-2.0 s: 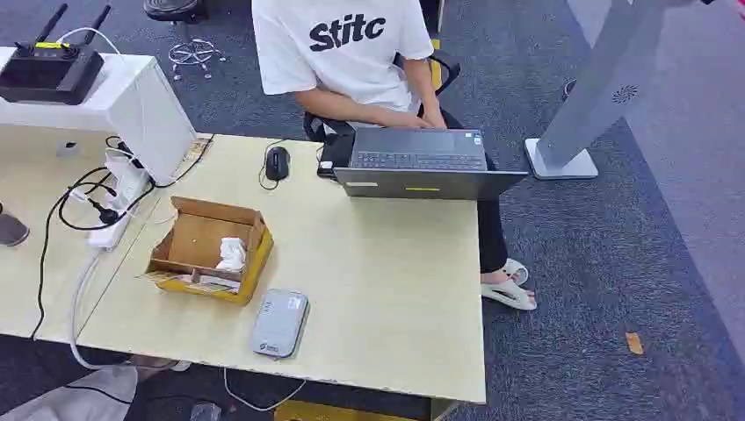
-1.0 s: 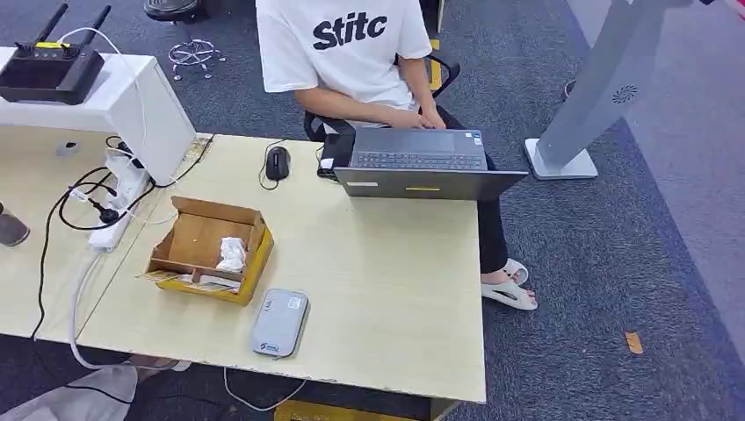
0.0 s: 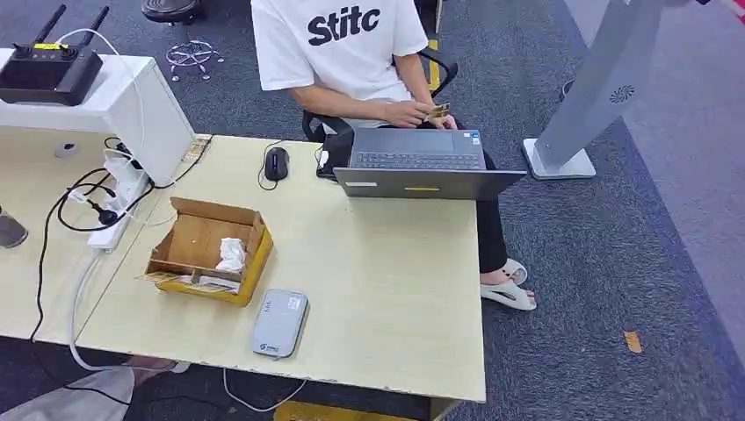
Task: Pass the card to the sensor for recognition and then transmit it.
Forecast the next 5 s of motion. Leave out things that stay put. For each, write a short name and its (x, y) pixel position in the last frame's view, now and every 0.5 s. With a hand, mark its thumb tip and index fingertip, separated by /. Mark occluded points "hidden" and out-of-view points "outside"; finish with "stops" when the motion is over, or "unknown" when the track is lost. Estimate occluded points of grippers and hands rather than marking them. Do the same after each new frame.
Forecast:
yellow patterned card: (438, 112) (436, 106) (438, 104) (439, 101) (232, 80) (162, 122) (158, 160) (157, 189) (156, 192) (165, 193) (204, 214)
robot hand: outside outside outside outside outside (61, 202)/(0, 186) (121, 196)/(47, 144) (155, 195)/(99, 144) (154, 196)/(134, 174) (159, 200)/(154, 190) (199, 221)/(195, 210)
human hand on the left: (427, 107)/(427, 114) (427, 106)/(426, 113) (429, 105)/(428, 112) (431, 104)/(430, 110) (221, 78)/(218, 84) (155, 116)/(163, 124) (148, 151)/(160, 155) (157, 176)/(167, 179) (162, 185)/(167, 192) (191, 185)/(190, 200) (216, 192)/(208, 202)
human hand on the right: (436, 117)/(443, 126) (434, 114)/(442, 123) (437, 108)/(441, 116) (440, 101)/(439, 109) (468, 129)/(483, 133) (475, 136)/(488, 143) stops

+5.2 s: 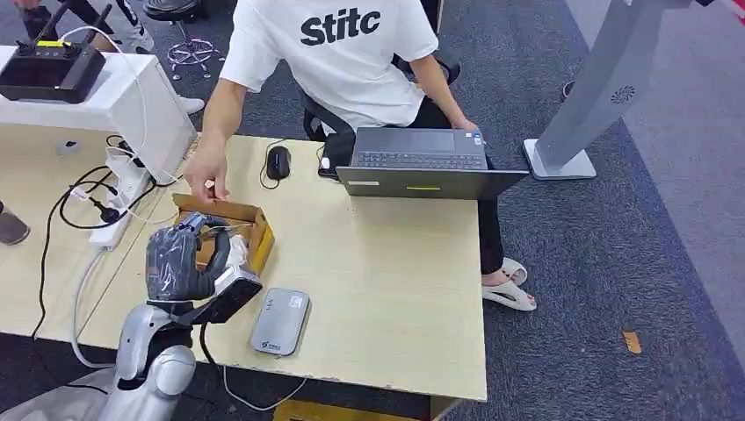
yellow patterned card: (226, 227) (237, 261) (248, 296) (240, 283) (219, 240) (88, 179) (130, 161) (210, 147) (240, 170) stops
robot hand: (221, 233)/(218, 222) (233, 266)/(230, 256) (245, 298)/(243, 289) (237, 286)/(235, 277) (214, 244)/(213, 235) (88, 183)/(86, 174) (109, 193)/(81, 161) (160, 226)/(106, 155) (189, 270)/(155, 193) (187, 295)/(164, 221) (175, 286)/(156, 217)
human hand on the left: (220, 197)/(208, 202) (232, 185)/(220, 191) (243, 174)/(232, 180) (236, 162)/(228, 172) (216, 149)/(214, 165) (93, 173)/(102, 192) (133, 156)/(135, 169) (213, 137)/(204, 145) (241, 166)/(228, 173) (226, 194)/(208, 204) (226, 194)/(208, 205)
human hand on the right: (471, 137)/(483, 145) (475, 145)/(488, 155) (479, 154)/(493, 165) (480, 157)/(494, 169) (480, 157)/(492, 169) stops

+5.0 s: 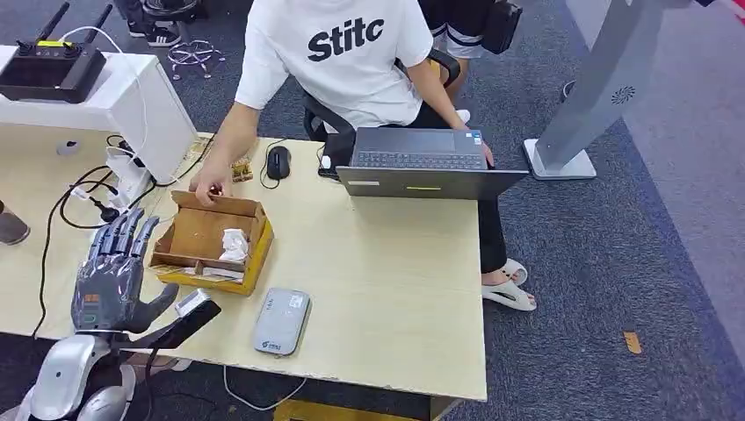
yellow patterned card: (163, 269) (163, 269) (164, 271) hidden hidden hidden (204, 277) hidden hidden hidden hidden
robot hand: (175, 286)/(156, 217) (177, 285)/(160, 217) (189, 289)/(174, 226) (200, 295)/(185, 234) (198, 281)/(193, 257) (196, 277)/(194, 264) (184, 270)/(184, 257) (142, 240)/(147, 223) (151, 241)/(141, 203) (188, 257)/(173, 189) (210, 268)/(206, 203)

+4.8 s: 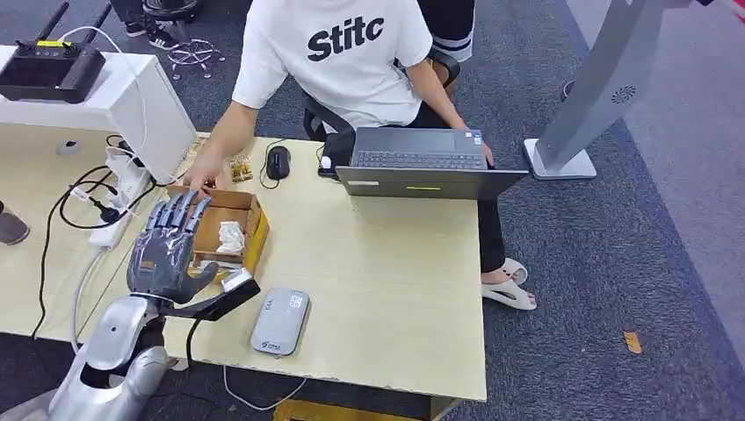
yellow patterned card: hidden hidden hidden hidden hidden (209, 269) (182, 252) (149, 239) (126, 258) (155, 262) (166, 265)
robot hand: (214, 265)/(208, 199) (205, 272)/(201, 209) (205, 280)/(204, 217) (208, 282)/(207, 225) (206, 278)/(205, 241) (202, 273)/(202, 254) (172, 252)/(174, 235) (136, 234)/(140, 213) (106, 238)/(107, 206) (140, 244)/(148, 210) (154, 245)/(162, 195)
human hand on the left: (220, 186)/(204, 197) (223, 184)/(208, 193) (224, 185)/(209, 195) (220, 193)/(207, 203) (220, 194)/(206, 203) (220, 194)/(207, 204) (219, 194)/(206, 203) (199, 192)/(189, 203) (99, 188)/(109, 209) (126, 228)/(138, 241) (138, 238)/(150, 250)

